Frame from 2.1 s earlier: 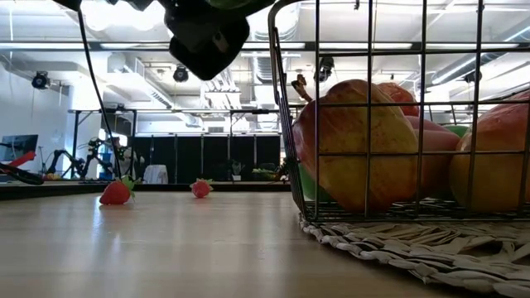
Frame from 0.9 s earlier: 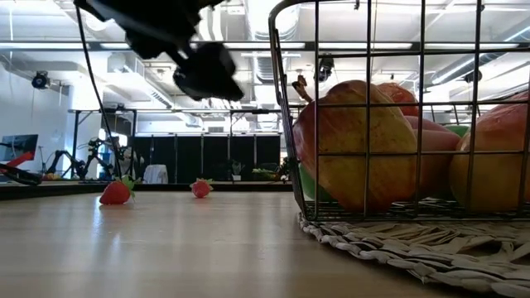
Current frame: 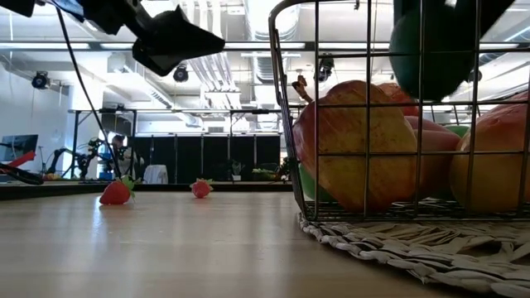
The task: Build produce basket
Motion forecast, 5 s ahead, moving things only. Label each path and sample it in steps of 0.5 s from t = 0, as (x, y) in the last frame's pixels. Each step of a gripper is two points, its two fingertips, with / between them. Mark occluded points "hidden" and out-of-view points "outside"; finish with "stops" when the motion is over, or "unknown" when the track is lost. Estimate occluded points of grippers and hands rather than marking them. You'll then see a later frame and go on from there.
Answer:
dark green avocado: (431, 53) (432, 89) (436, 98) (441, 106) (444, 111) (446, 112) stops
robot's right gripper: (451, 55)/(411, 61) (464, 94)/(407, 93) (459, 62)/(399, 71) (418, 41)/(402, 46) (409, 78)/(408, 78) outside (467, 66)/(467, 66) (471, 118)/(476, 116) (451, 154)/(459, 147) (465, 170)/(469, 167) (458, 165)/(458, 165)

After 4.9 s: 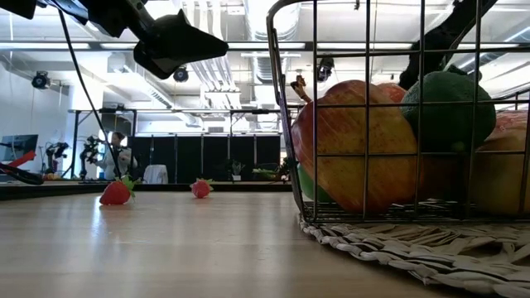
dark green avocado: (448, 113) (448, 113) (448, 113) (448, 113) (448, 113) (455, 112) (472, 112) (482, 113) stops
robot's left gripper: (224, 50)/outside (224, 50)/outside (224, 50)/outside (224, 50)/outside (225, 48)/outside (226, 47)/outside (227, 44)/outside (228, 43)/outside (184, 74)/(165, 45) (97, 150)/(96, 145) (105, 182)/(115, 175)
robot's right gripper: (464, 170)/(464, 170) (424, 118)/(424, 118) outside outside outside outside outside outside outside outside outside

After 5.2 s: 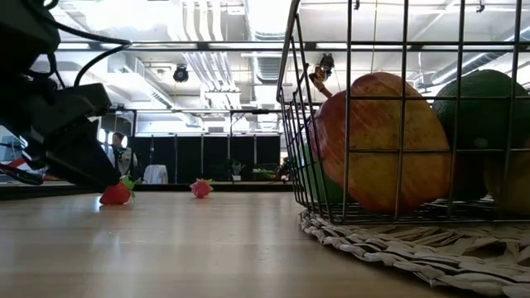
red strawberry: (117, 192) (119, 192) (122, 193) (171, 194) (171, 195) (171, 195) (165, 195) (160, 195) (160, 195) (157, 186) (153, 173)
robot's left gripper: (107, 186)/(117, 181) (120, 196)/(134, 195) (128, 194)/(133, 195) (170, 144)/(169, 142) (186, 129)/(184, 126) (198, 174)/(198, 181) (202, 183)/(202, 185) (198, 168)/(198, 168) (189, 154)/(184, 157) (186, 184)/(176, 193) (183, 191)/(183, 191)

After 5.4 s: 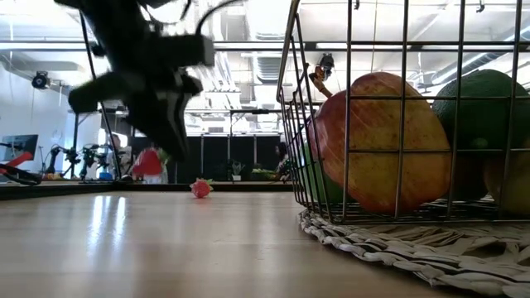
red strawberry: (149, 162) hidden (333, 81) (335, 127) (337, 184) (338, 195) stops
red strawberry: (201, 188) (201, 188) (201, 188) (201, 188) (201, 188) (201, 188) (201, 188) (201, 188) (203, 188) (208, 183) (216, 154)
robot's left gripper: (184, 158)/(184, 158) outside (351, 35)/(351, 35) (356, 75)/(356, 75) (354, 75)/(357, 72) (307, 44)/(306, 41) (190, 88)/(191, 89) (185, 145)/(199, 140) (200, 184)/(216, 179) (214, 184)/(219, 182) (228, 155)/(228, 155)

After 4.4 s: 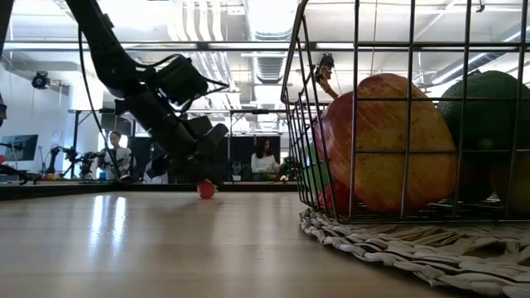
red strawberry: (206, 189) (214, 160) hidden (417, 19) (425, 43) (439, 84) hidden hidden hidden hidden hidden
robot's left gripper: (213, 184)/(220, 181) (223, 169)/(223, 169) (253, 16)/(253, 16) outside (463, 27)/(463, 27) (455, 63)/(455, 63) (453, 70)/(456, 69) (441, 15)/(452, 6) outside (195, 34)/(188, 20) (211, 111)/(205, 102)

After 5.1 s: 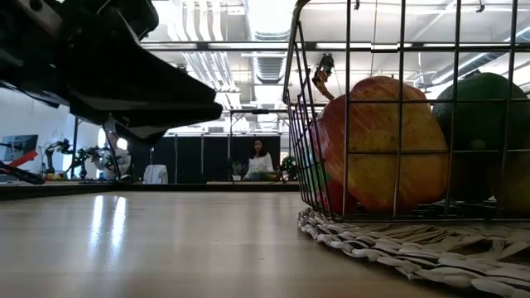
dark green avocado: (482, 115) (499, 116) (523, 112) hidden hidden hidden hidden hidden (528, 113) (523, 108) (523, 115)
red strawberry: (338, 195) (363, 192) (405, 191) (440, 194) (473, 197) (472, 197) (472, 196) (454, 195) (414, 190) (400, 185) (400, 190)
wire basket with fruit: (415, 111) (427, 108) (444, 107) (452, 111) (460, 116) (459, 116) (459, 116) (455, 115) (446, 107) (442, 103) (443, 109)
round woven placemat: (431, 242) (435, 234) (436, 236) (434, 242) (432, 247) (432, 247) (432, 247) (429, 245) (425, 236) (423, 233) (423, 233)
robot's left gripper: (218, 115)/(213, 106) (252, 76)/(249, 63) (255, 87)/(253, 76) (258, 90)/(256, 79) (259, 90)/(258, 80) (260, 91)/(259, 81) (258, 97)/(257, 88) (264, 97)/(263, 88) (263, 97)/(263, 88) (263, 97)/(263, 88) (258, 72)/(256, 62)

